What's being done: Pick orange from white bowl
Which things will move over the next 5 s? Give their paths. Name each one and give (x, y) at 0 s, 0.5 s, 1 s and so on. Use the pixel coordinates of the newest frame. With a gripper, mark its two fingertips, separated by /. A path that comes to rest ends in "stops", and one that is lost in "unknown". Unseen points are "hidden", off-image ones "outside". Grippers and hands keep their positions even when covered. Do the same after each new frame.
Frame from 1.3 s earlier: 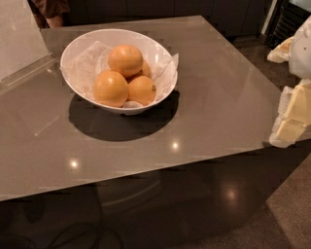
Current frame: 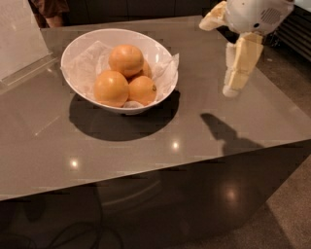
robot gripper: (201, 26)/(229, 93) (170, 23)/(200, 83) (144, 27)/(175, 80) (141, 23)/(169, 77) (134, 26)/(161, 78) (125, 33)/(151, 80) (121, 38)/(146, 83) (117, 31)/(138, 76) (114, 25)/(130, 70) (113, 29)/(130, 73) (112, 37)/(125, 71)

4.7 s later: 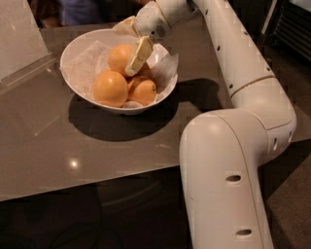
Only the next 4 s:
orange: (126, 61) (123, 59) (122, 58) (122, 58) (120, 55) (116, 52) (113, 44) (112, 46) (116, 55)
robot gripper: (113, 30)/(129, 73) (112, 39)/(124, 70) (111, 45)/(120, 67) (111, 45)/(120, 67) (109, 42)/(118, 65) (104, 37)/(115, 63) (99, 28)/(113, 58) (98, 28)/(113, 64) (103, 34)/(117, 74)

